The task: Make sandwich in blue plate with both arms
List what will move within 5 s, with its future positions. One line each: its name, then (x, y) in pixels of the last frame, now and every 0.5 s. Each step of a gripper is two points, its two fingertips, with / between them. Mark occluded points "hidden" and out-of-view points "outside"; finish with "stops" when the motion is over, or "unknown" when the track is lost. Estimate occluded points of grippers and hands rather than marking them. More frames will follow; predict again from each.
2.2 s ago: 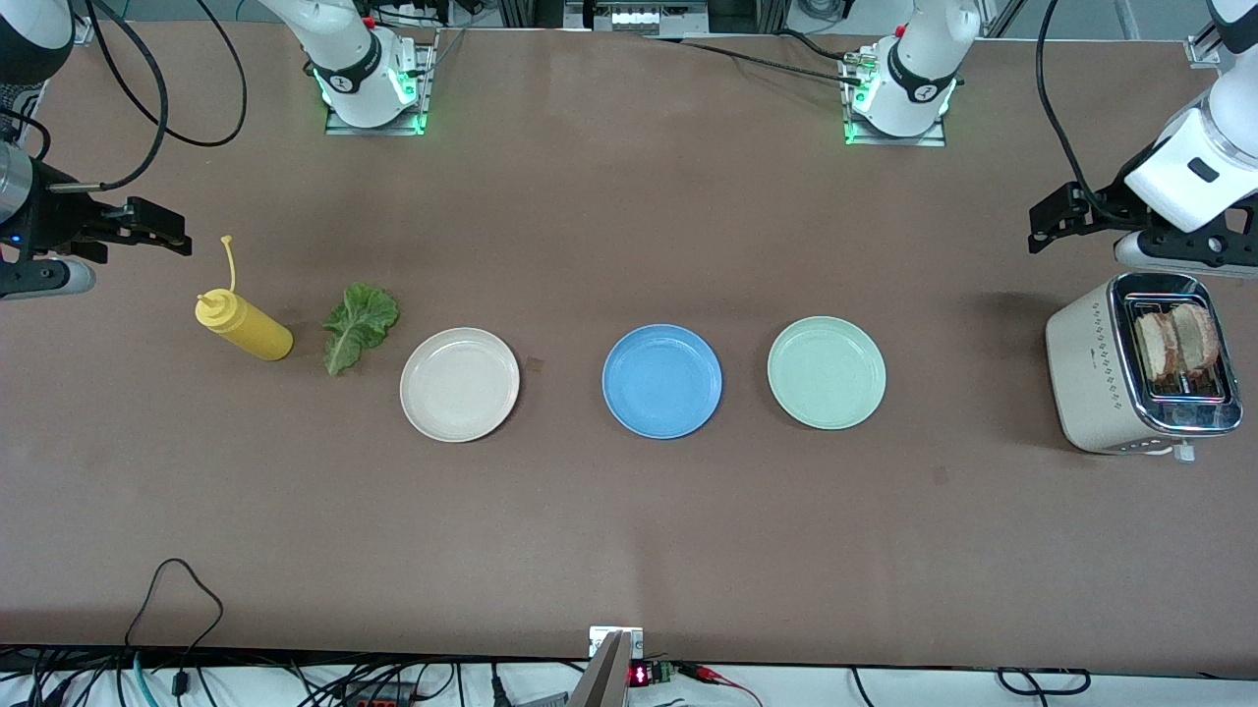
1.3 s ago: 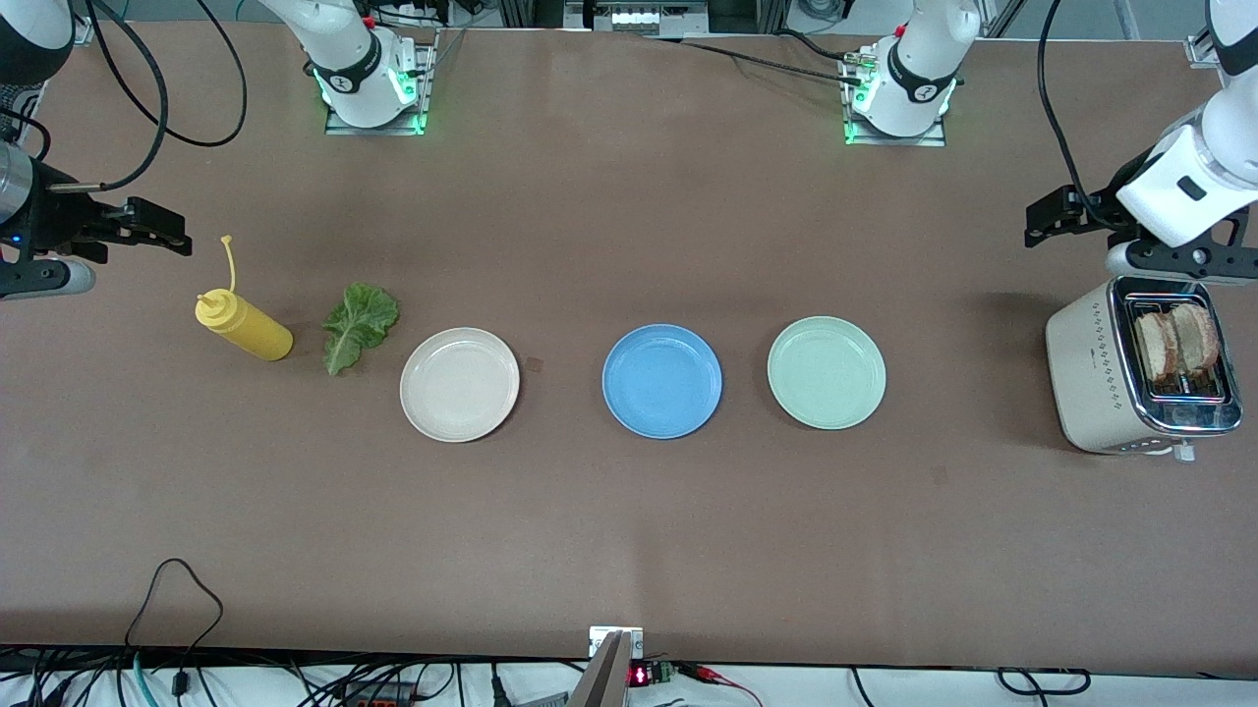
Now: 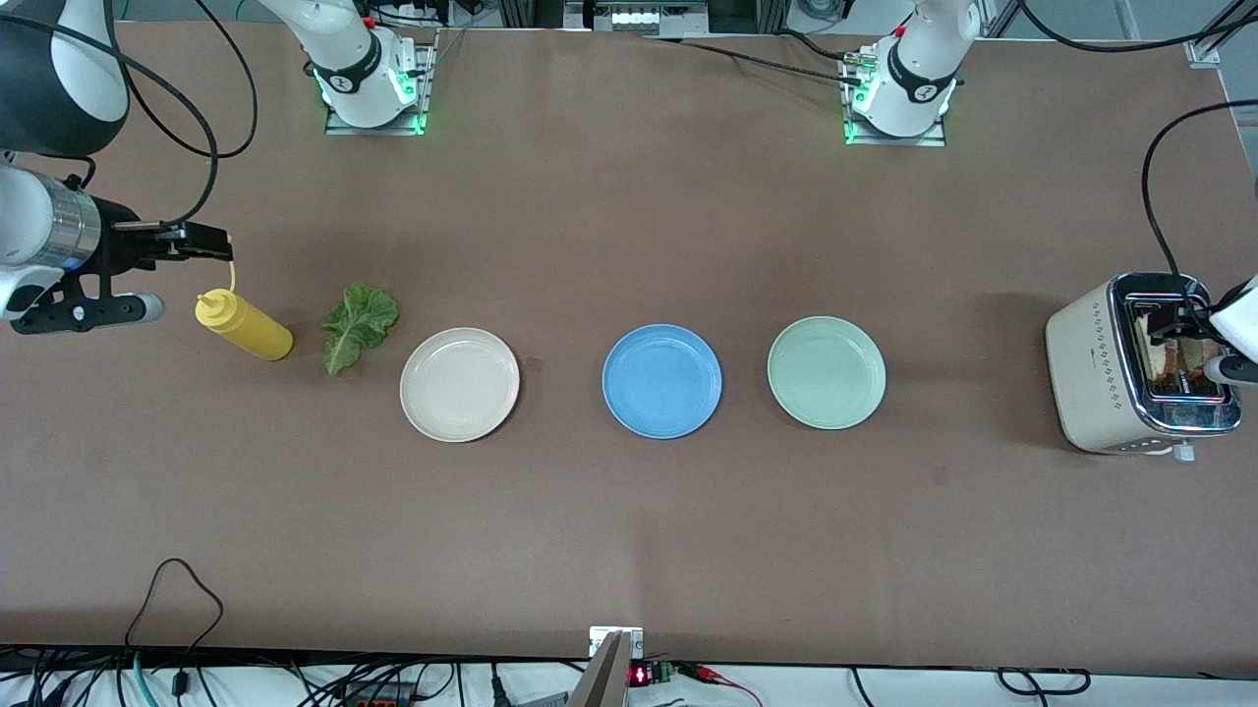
bread slice: (1152, 348) (1152, 348) (1152, 348) (1091, 349) (1011, 350) (915, 347) (777, 340) (688, 362) (653, 383) stops
robot's left gripper: (1156, 338)/(1230, 347) (1152, 336)/(1201, 340) (1154, 334)/(1169, 336) (1182, 338)/(1188, 339) (1119, 323)/(1124, 324) (935, 324)/(940, 325) (781, 313)/(785, 315) (714, 351)/(716, 353) (671, 372)/(673, 374) (671, 368)/(674, 369) (683, 366)/(696, 377)
robot's right gripper: (155, 262)/(225, 254) (163, 270)/(233, 261) (210, 301)/(274, 293) (222, 310)/(284, 307) (257, 339)/(314, 339) (284, 352)/(336, 358) (301, 345)/(351, 352) (311, 343)/(358, 350) (326, 349)/(355, 353) (339, 356)/(341, 356) (326, 350)/(328, 350)

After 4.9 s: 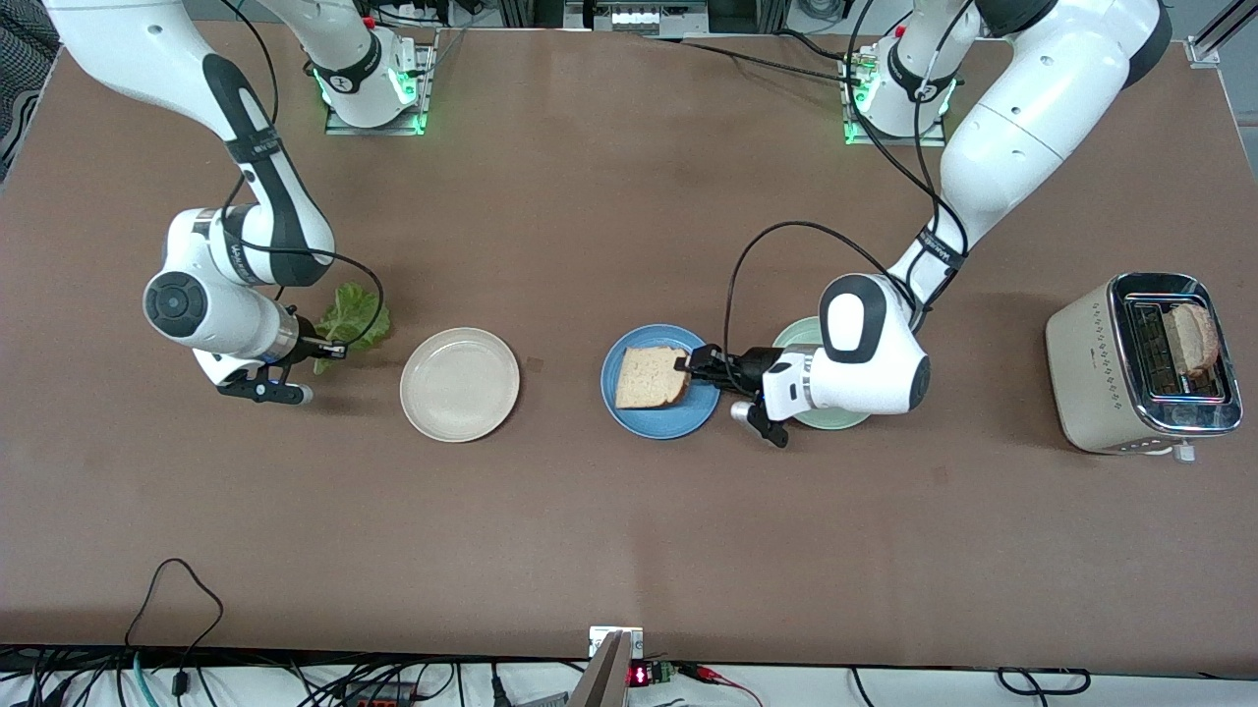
green lettuce leaf: (350, 322) (411, 307) (533, 303) (631, 336) (667, 358) (668, 366) stops
robot's left gripper: (676, 365)/(684, 372) (724, 342)/(753, 372) (864, 329)/(907, 372) (993, 313)/(1055, 361) (1052, 309)/(1135, 336) (1026, 313)/(1107, 330) stops
robot's right gripper: (329, 354)/(331, 354) (367, 334)/(369, 335) (497, 320)/(499, 321) (592, 346)/(593, 348) (629, 365)/(630, 367) (631, 372)/(632, 375) (623, 366)/(636, 396) (597, 346)/(622, 393) (482, 273)/(527, 312) (324, 214)/(381, 231) (203, 191)/(263, 182)

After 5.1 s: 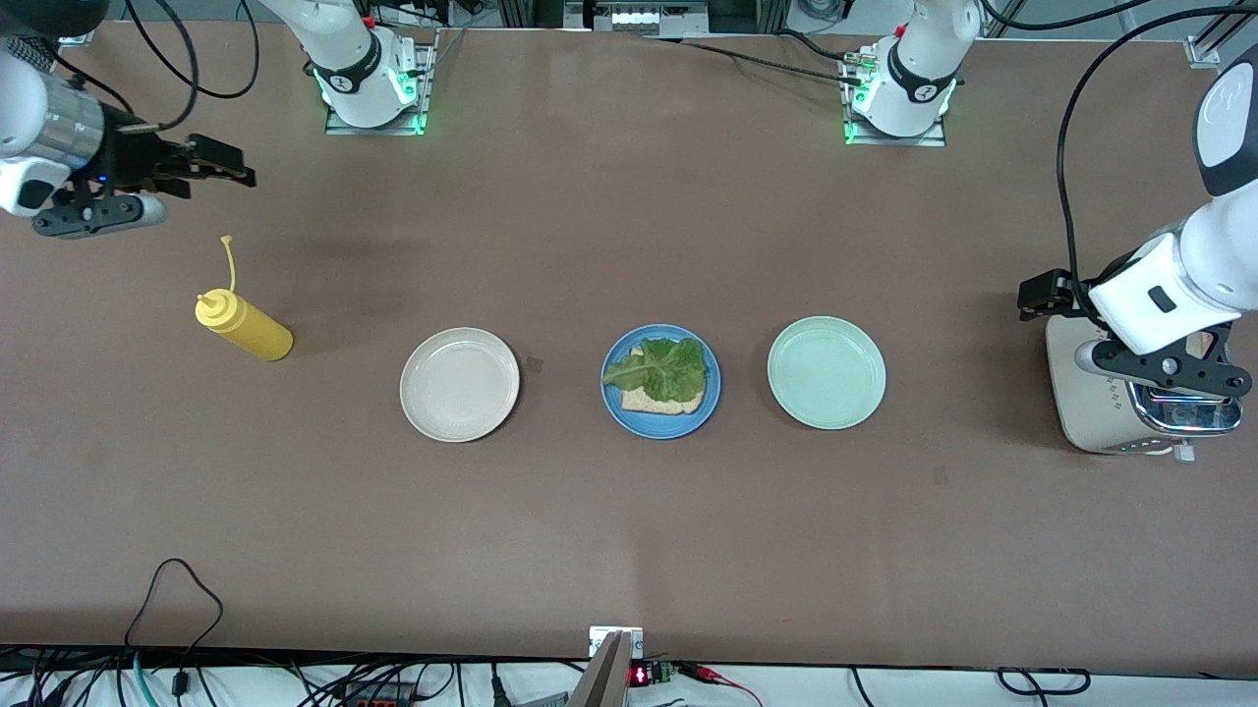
yellow squeeze bottle: (246, 324) (246, 324) (246, 324) (246, 324) (246, 324) (246, 324) (246, 324) (247, 327) (253, 338) (269, 354) (294, 370)
robot's right gripper: (186, 192)/(246, 180) (101, 226)/(154, 197) (75, 275)/(122, 233) (116, 321)/(149, 273) (166, 349)/(192, 301) (210, 352)/(230, 304) (223, 357)/(241, 309) (259, 362)/(273, 314) (276, 361)/(284, 330) (280, 385)/(286, 355) (310, 399)/(316, 366)

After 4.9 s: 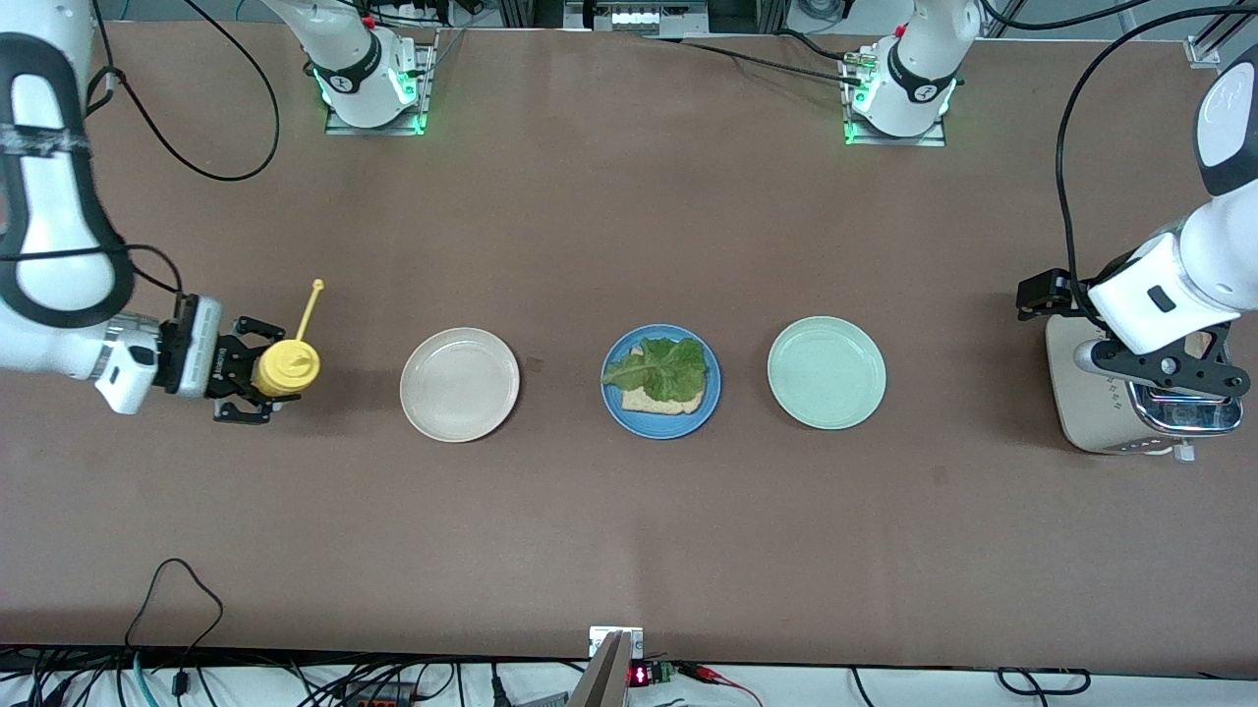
yellow squeeze bottle: (283, 369) (372, 371) (487, 347) (512, 341) (537, 335) (543, 330) (475, 327) (373, 320) (270, 314) (218, 311) (242, 318)
robot's left gripper: (1024, 313)/(1104, 330) (1024, 313)/(1104, 330) (1024, 313)/(1104, 330) (1024, 313)/(1104, 330) (1023, 313)/(1103, 330) (1022, 312)/(1102, 330) (1022, 312)/(1102, 330) (1023, 312)/(1102, 330) (1028, 313)/(1107, 330) (1035, 314)/(1115, 330) (1062, 312)/(1141, 323)
robot's right gripper: (303, 398)/(309, 366) (368, 395)/(375, 362) (451, 367)/(461, 336) (527, 333)/(533, 306) (548, 343)/(551, 317) (529, 358)/(536, 332) (458, 353)/(468, 322) (346, 352)/(351, 317) (268, 346)/(270, 312) (252, 331)/(254, 302) (276, 339)/(278, 312)

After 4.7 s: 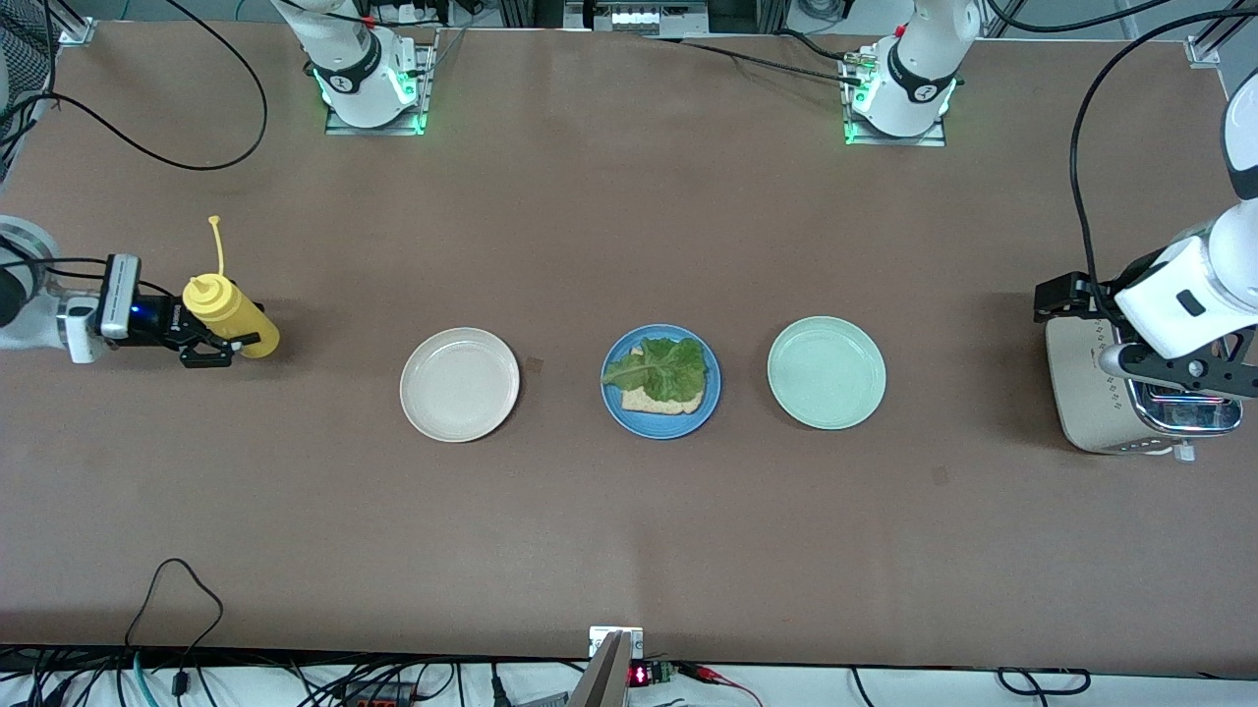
bread slice: hidden hidden (1189, 340) (1189, 340) (1189, 340) (1189, 340) (1191, 343) (1176, 342) (1034, 315) (903, 304) (795, 328)
robot's left gripper: (1039, 315)/(1119, 330) (1069, 302)/(1147, 312) (1093, 305)/(1173, 310) (1150, 332)/(1235, 330) (1181, 346)/(1256, 346) (1183, 332)/(1227, 333) (1190, 335)/(1201, 335) (1183, 314)/(1195, 315) (1126, 288)/(1138, 291) (902, 232)/(911, 238) (771, 263)/(778, 266)
robot's right gripper: (265, 336)/(267, 308) (280, 339)/(283, 311) (281, 345)/(285, 315) (262, 357)/(270, 309) (193, 369)/(207, 320) (92, 353)/(110, 295) (56, 337)/(78, 266) (130, 294)/(165, 219) (154, 283)/(220, 239) (135, 276)/(209, 253) (146, 278)/(217, 258)

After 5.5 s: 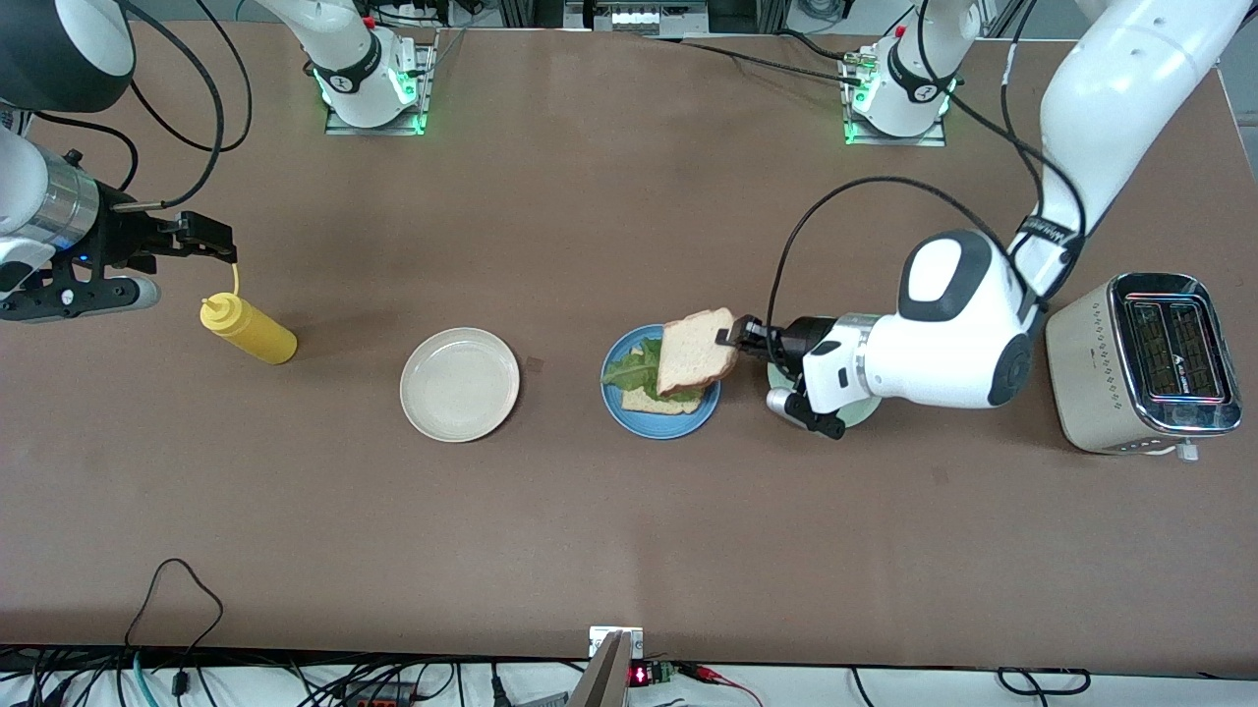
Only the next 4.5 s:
bread slice: (696, 350) (659, 367) (657, 364) (665, 366) stops
robot's left gripper: (719, 337)/(724, 340) (678, 358)/(681, 360) (678, 349)/(680, 351) (691, 350)/(697, 358) (729, 331)/(749, 365) (829, 310)/(860, 351) (979, 296)/(1036, 339) (1023, 250)/(1105, 270) (1006, 256)/(1085, 266) unknown

